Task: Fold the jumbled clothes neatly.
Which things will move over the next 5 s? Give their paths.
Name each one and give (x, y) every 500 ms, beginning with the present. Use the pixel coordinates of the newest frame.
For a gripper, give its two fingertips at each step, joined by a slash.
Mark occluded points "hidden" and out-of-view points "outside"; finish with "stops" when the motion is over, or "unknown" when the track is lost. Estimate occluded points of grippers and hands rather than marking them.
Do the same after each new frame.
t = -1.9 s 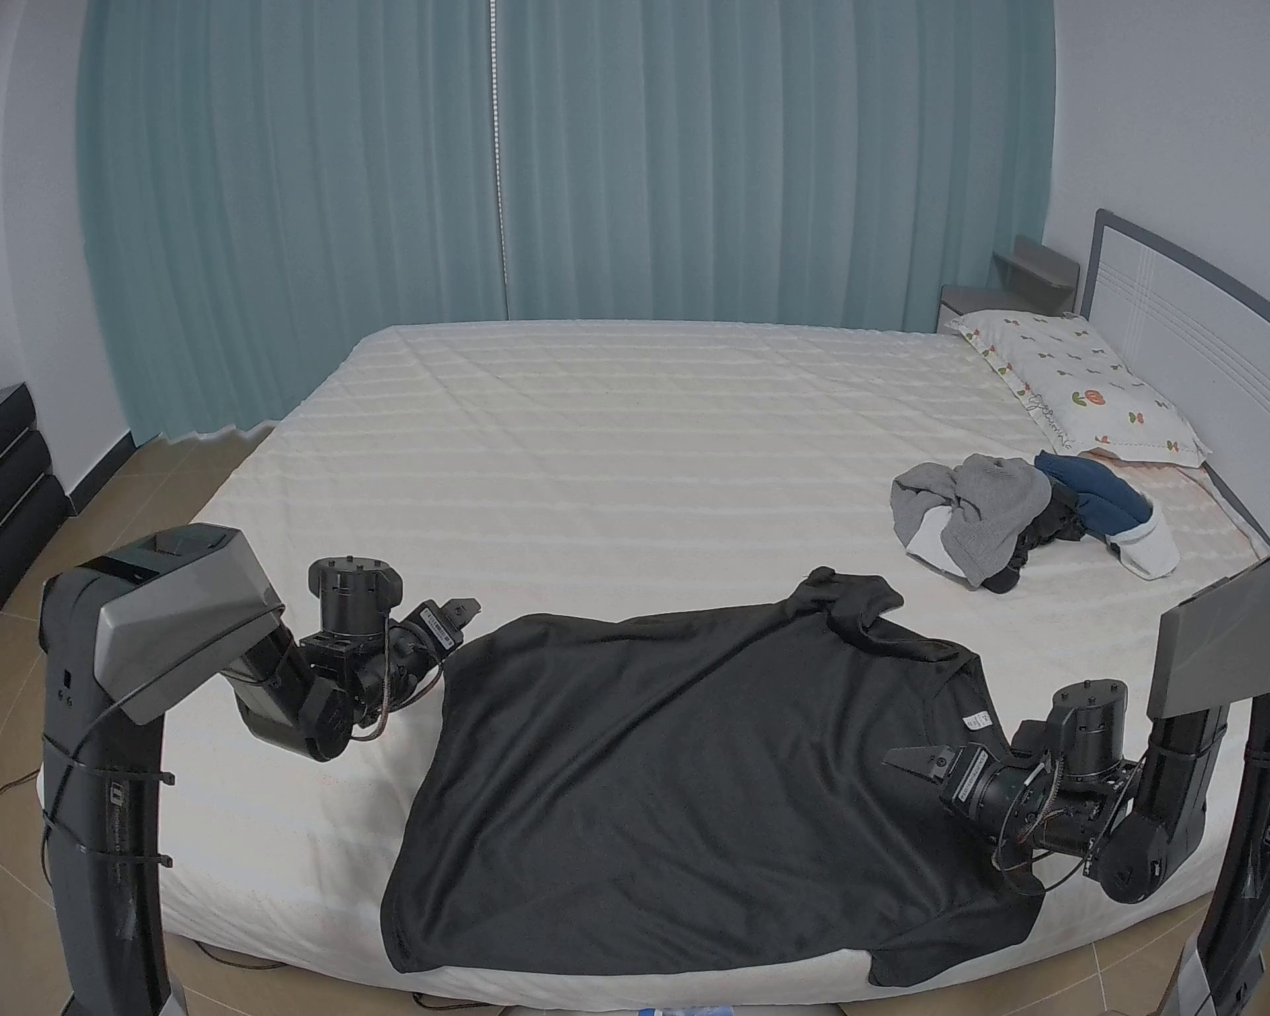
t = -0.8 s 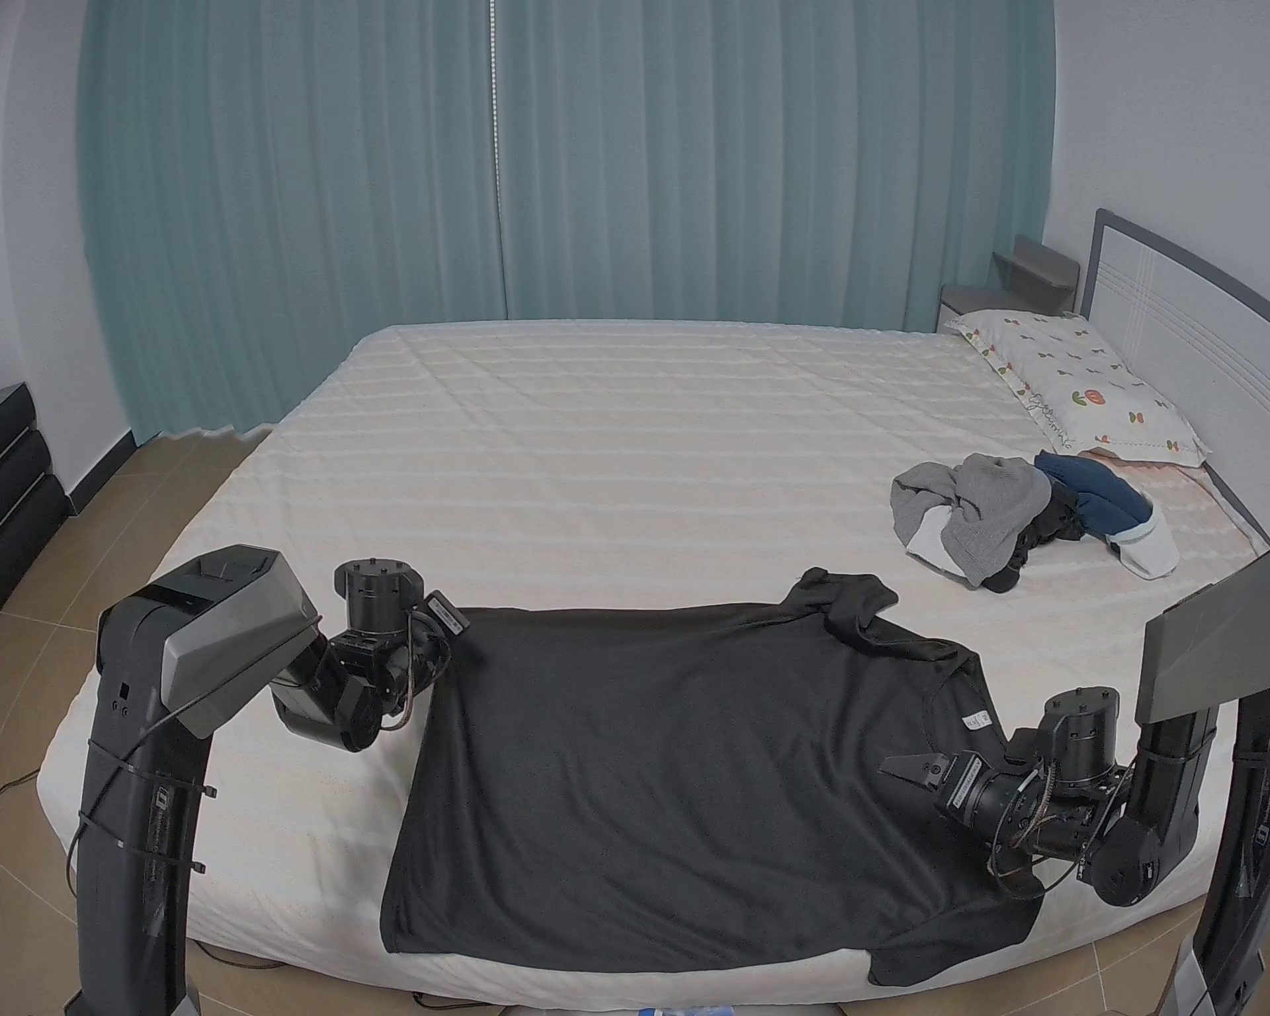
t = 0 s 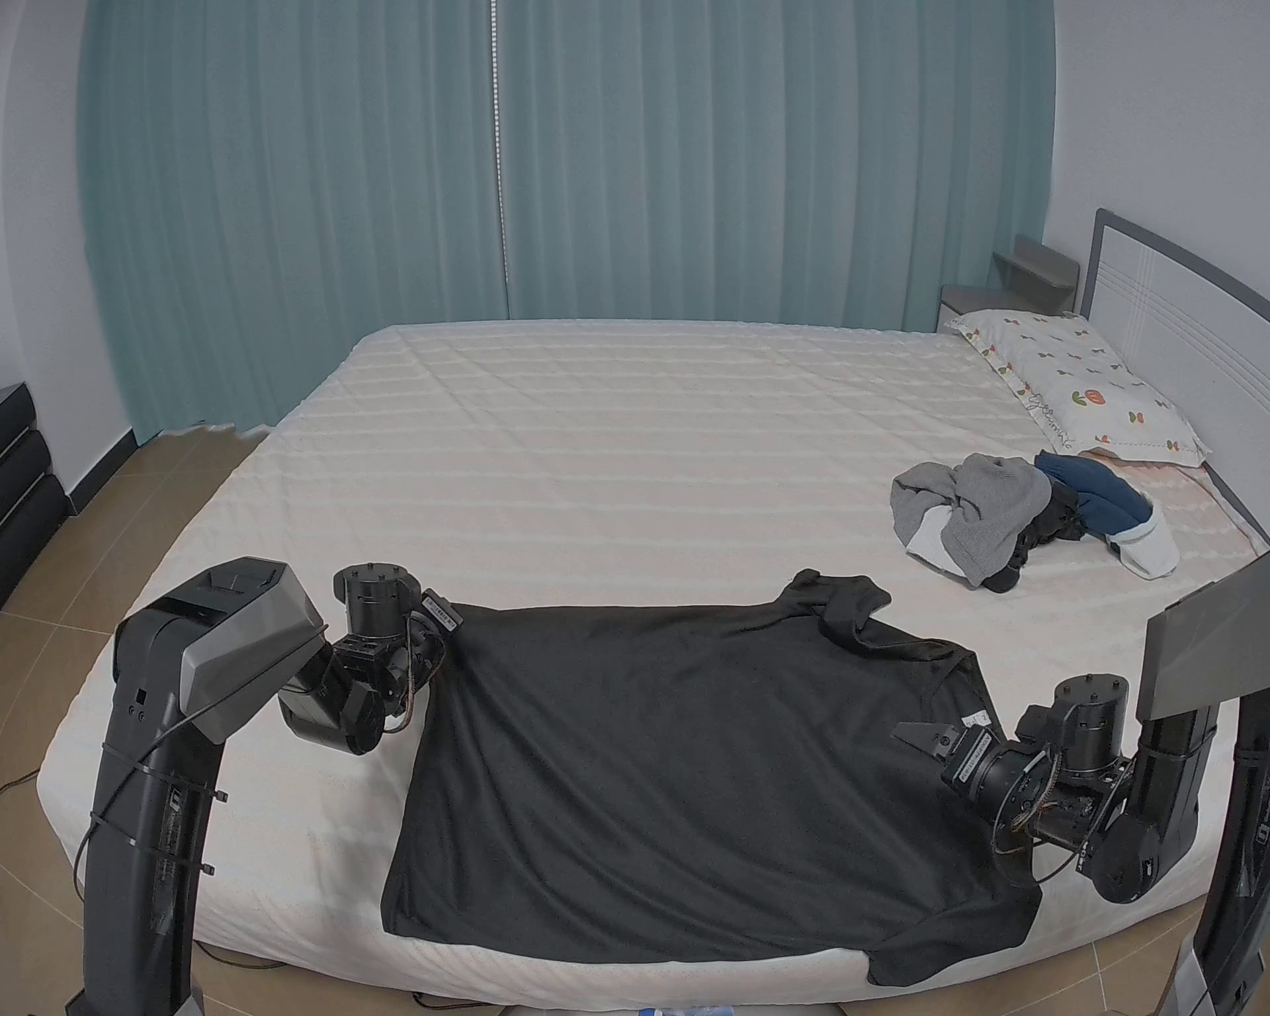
robot's left gripper: (424, 624)/(442, 605) (405, 642)/(442, 577) (396, 658)/(425, 588) stops
robot's right gripper: (901, 721)/(948, 768) (902, 680)/(953, 726) (859, 608)/(923, 652) (789, 635)/(861, 663) (852, 559)/(914, 594) (906, 570)/(962, 604) (907, 598)/(971, 606) (869, 601)/(934, 605) (911, 598)/(914, 598) (932, 586)/(935, 586) (908, 570)/(968, 585)

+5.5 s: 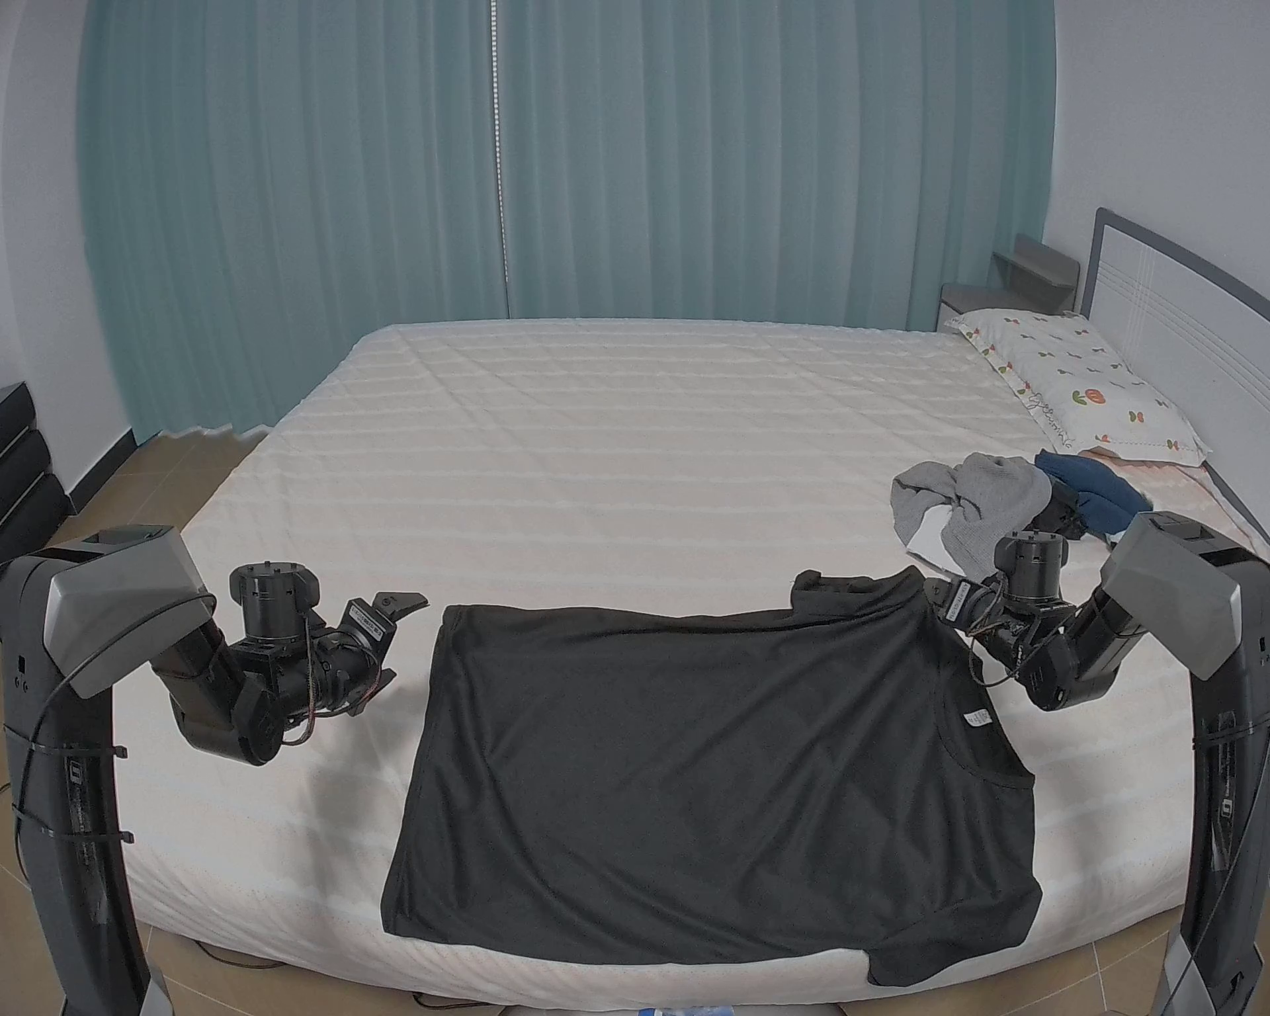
black T-shirt: (714, 780) (714, 778) (708, 722) (702, 697) (663, 700) (649, 708) stops
robot's left gripper: (393, 672)/(424, 603) (390, 682)/(422, 612) (391, 696)/(431, 628) (416, 712)/(467, 643) (402, 781)/(462, 719) (319, 804)/(380, 759) (322, 823)/(384, 785) (342, 830)/(346, 828) (315, 849)/(319, 848) (315, 858)/(319, 856) (322, 845)/(325, 844)
robot's right gripper: (937, 575)/(999, 604) (953, 647)/(1008, 691) (981, 698)/(1019, 755) (973, 734)/(1012, 790) (968, 745)/(1008, 800) (952, 762)/(997, 813) (943, 776)/(990, 825) (944, 775)/(992, 825) (947, 774)/(996, 823) (936, 776)/(993, 814) (899, 763)/(962, 789)

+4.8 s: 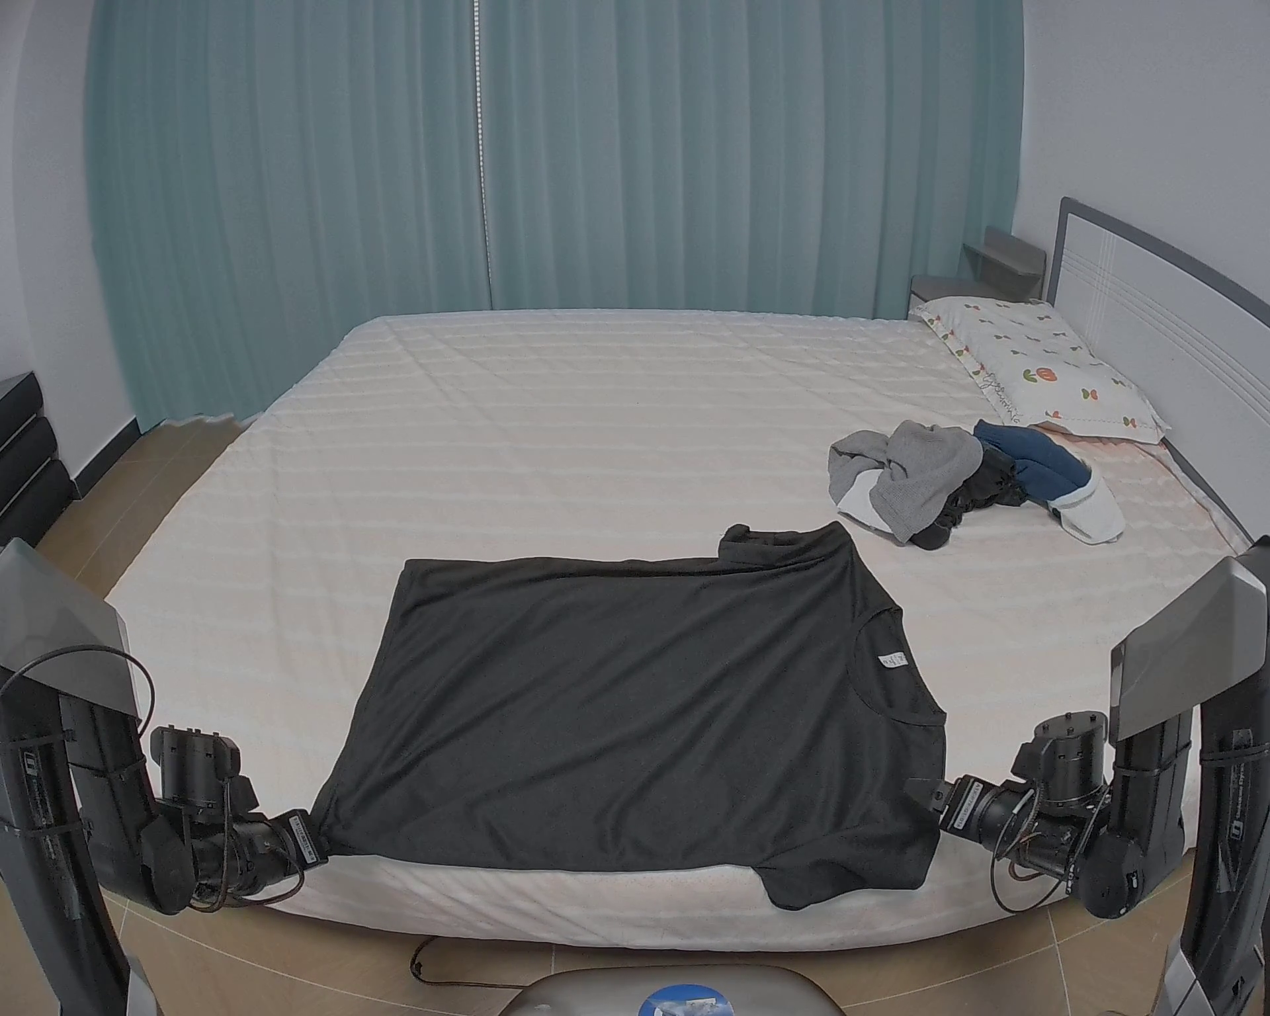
black T-shirt: (643, 714) (638, 709) (634, 704) (627, 689) (625, 683) (625, 683) (625, 683) (630, 695) (639, 714) (638, 730) (635, 738)
robot's left gripper: (321, 846)/(325, 845) (323, 849)/(326, 848) (324, 850)/(327, 848) (324, 850)/(327, 848) (324, 850)/(327, 848) (324, 850)/(327, 848) (324, 850)/(328, 849) (324, 849)/(328, 848) (322, 858)/(326, 856) (309, 883)/(313, 883) (311, 899)/(315, 899)
robot's right gripper: (913, 776)/(977, 801) (914, 757)/(934, 766) (917, 691)/(920, 692) (897, 626)/(900, 628) (865, 623)/(923, 650) (872, 674)/(934, 699) (830, 737)/(892, 763) (862, 765)/(869, 768) (932, 821)/(935, 822) (942, 883)/(946, 883) (932, 906)/(936, 906)

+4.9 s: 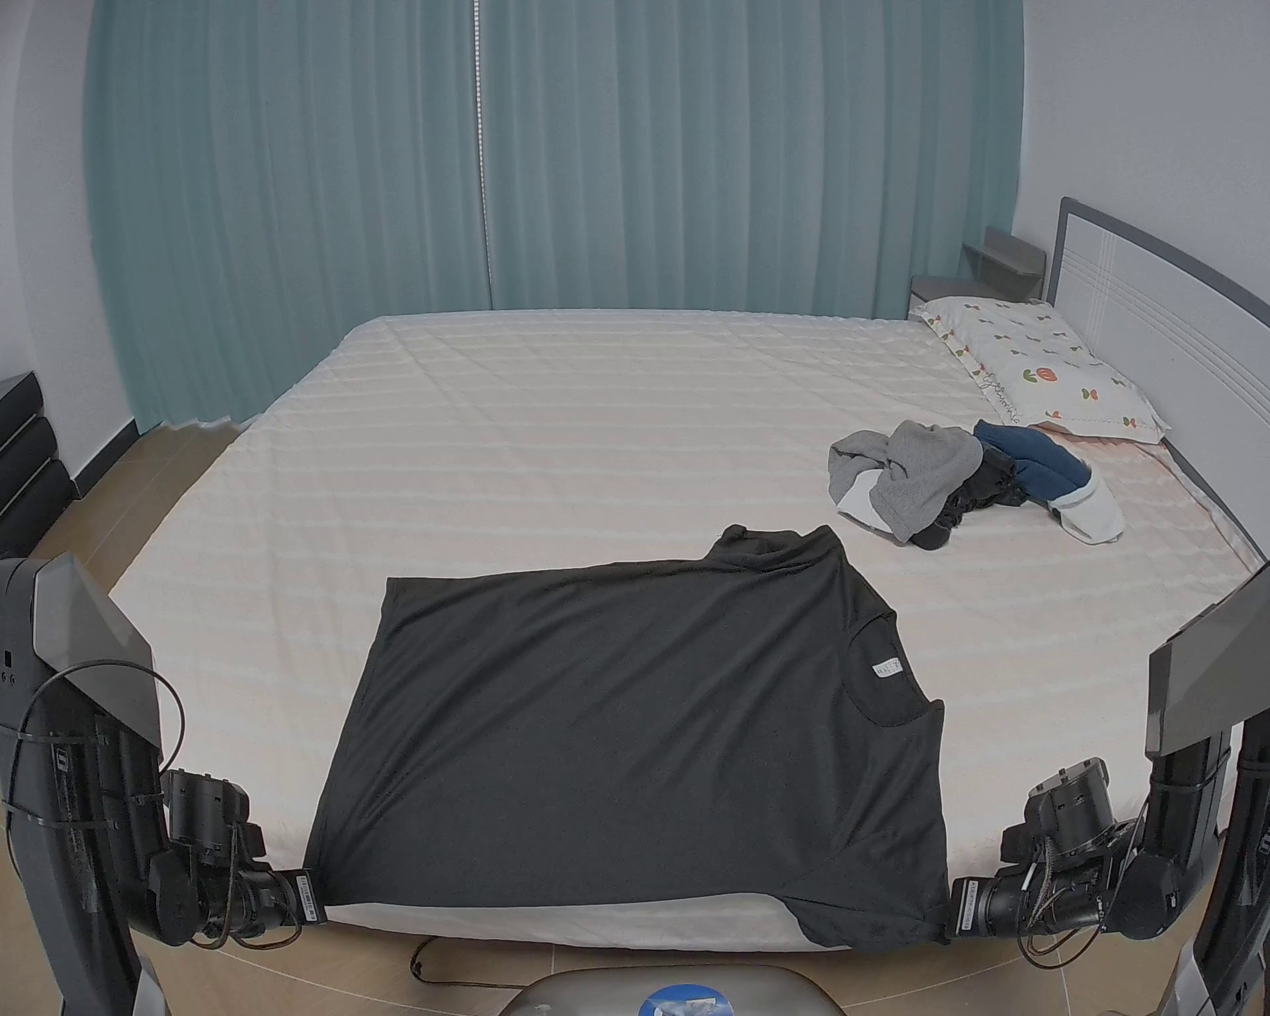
black T-shirt: (635, 738) (637, 736) (637, 736) (637, 736) (639, 736) (639, 736) (637, 734) (667, 738) (669, 776) (669, 797) (669, 810)
robot's left gripper: (310, 898)/(314, 898) (281, 899)/(356, 894) (286, 855)/(355, 840) (288, 853)/(352, 831) (291, 860)/(354, 839) (294, 863)/(359, 844) (291, 852)/(356, 833) (290, 853)/(355, 832) (295, 827)/(353, 790) (287, 759)/(340, 715) (314, 669)/(366, 616)
robot's right gripper: (932, 907)/(936, 907) (902, 859)/(965, 868) (921, 775)/(976, 808) (922, 794)/(947, 807) (946, 816)/(949, 817) (932, 812)/(972, 833) (946, 781)/(992, 821) (946, 777)/(992, 819) (944, 760)/(986, 806) (936, 762)/(975, 812) (928, 756)/(963, 811)

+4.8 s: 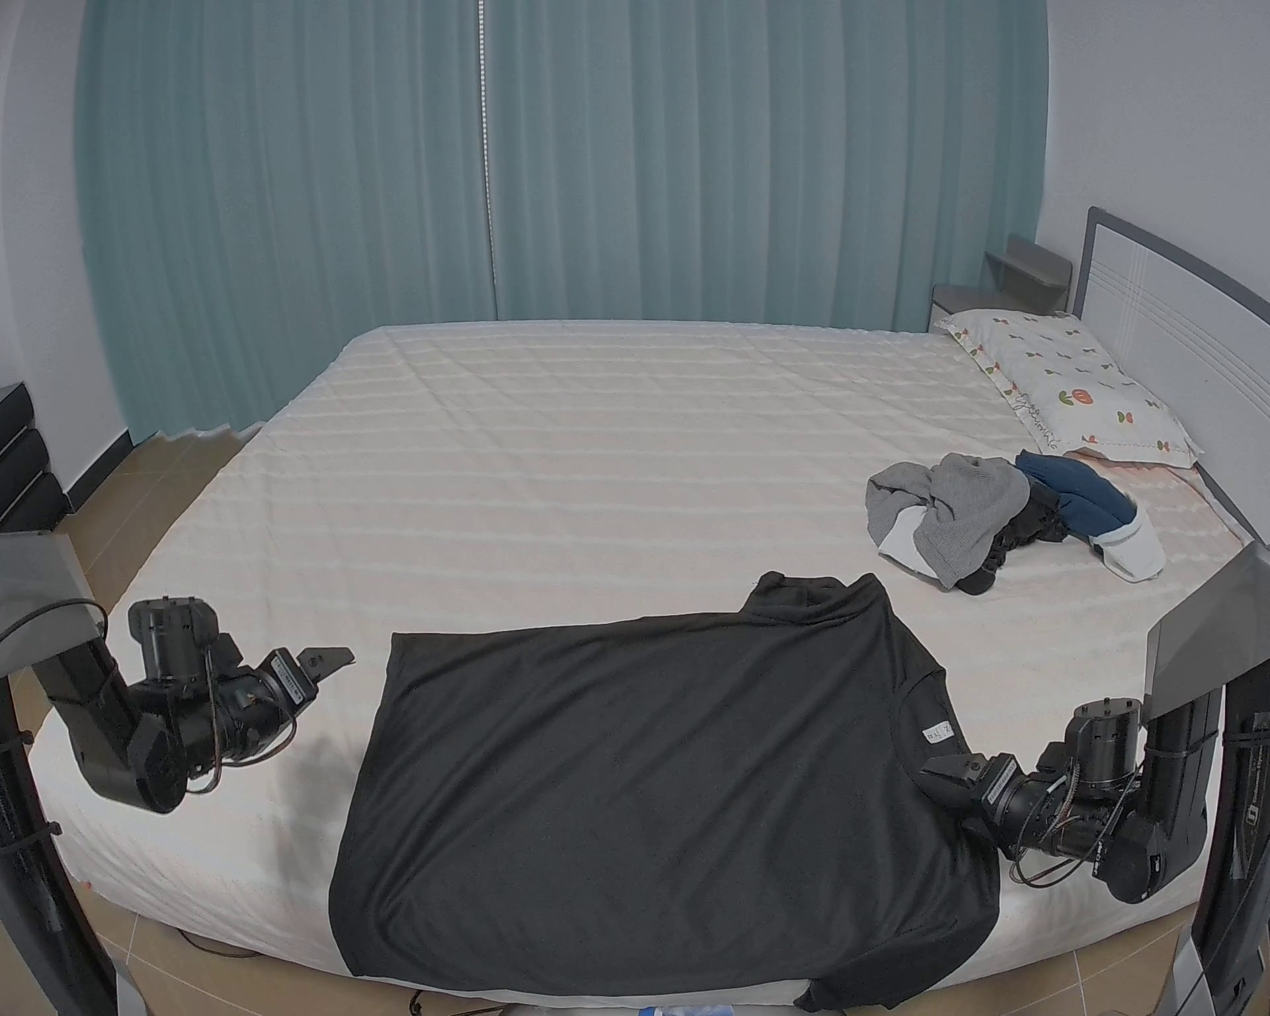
robot's left gripper: (298, 708)/(350, 658) (352, 620)/(405, 568) (383, 652)/(434, 603) (402, 645)/(431, 619) (402, 617)/(405, 614) (393, 602)/(396, 599) (388, 605)/(395, 599) (368, 637)/(412, 583) stops
robot's right gripper: (930, 759)/(966, 813) (925, 755)/(959, 811) (919, 762)/(955, 817) (919, 762)/(955, 817) (919, 763)/(955, 818) (919, 763)/(955, 817) (919, 761)/(955, 816) (926, 717)/(959, 774) (936, 701)/(968, 759) stops

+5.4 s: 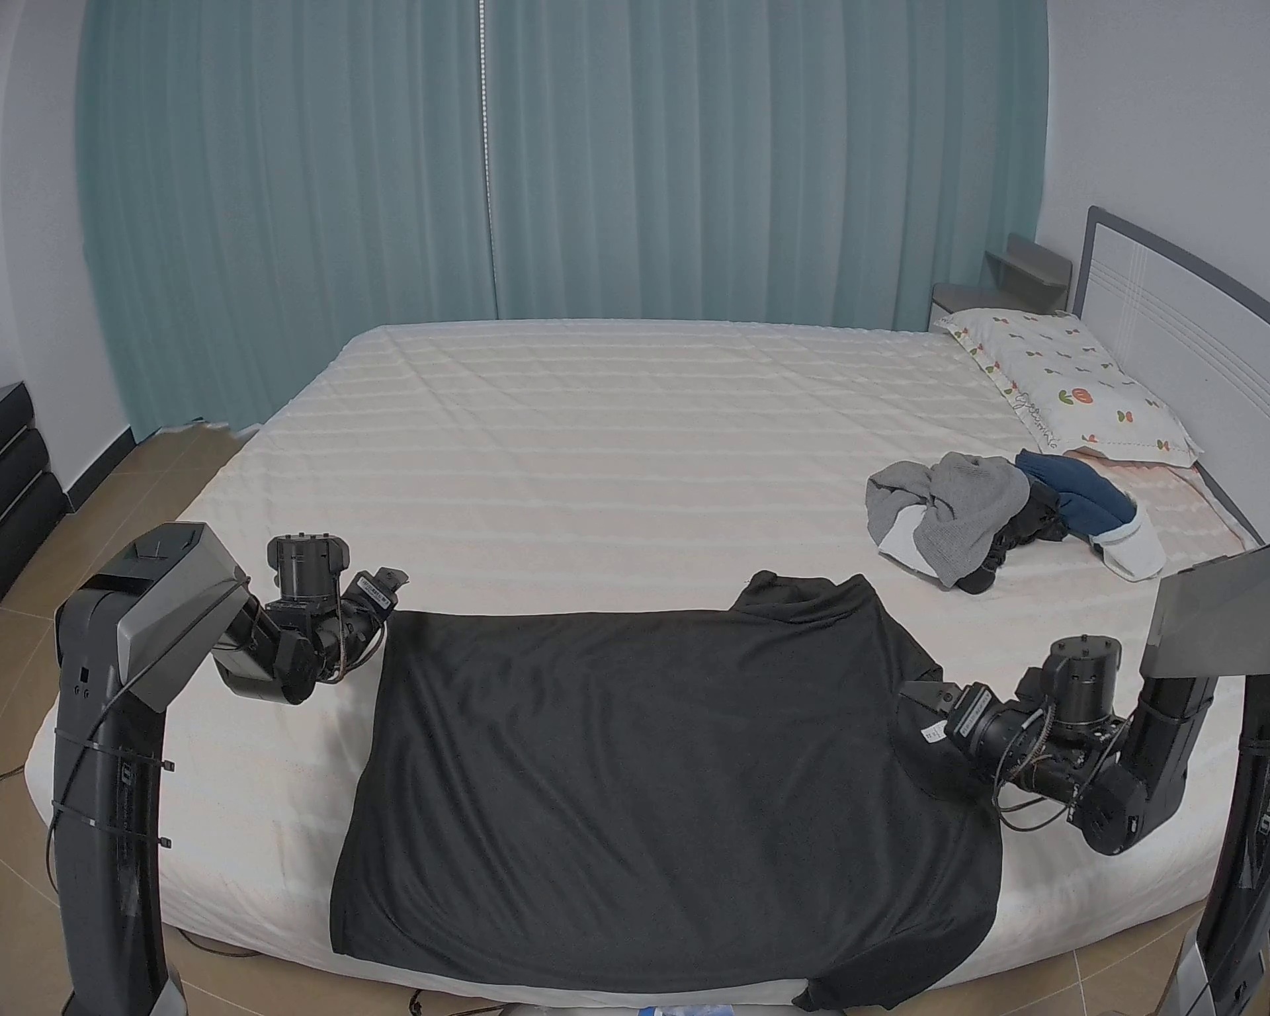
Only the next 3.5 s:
robot's left gripper: (360, 639)/(401, 580) (356, 642)/(397, 582) (357, 647)/(398, 588) (358, 649)/(399, 590) (358, 649)/(399, 590) (358, 649)/(400, 590) (367, 621)/(411, 566) (388, 634)/(435, 582)
robot's right gripper: (909, 681)/(954, 730) (850, 578)/(912, 617) (829, 556)/(894, 587) (857, 573)/(873, 580) (897, 546)/(900, 547) (877, 545)/(903, 560) (868, 548)/(927, 582) (902, 559)/(960, 596)

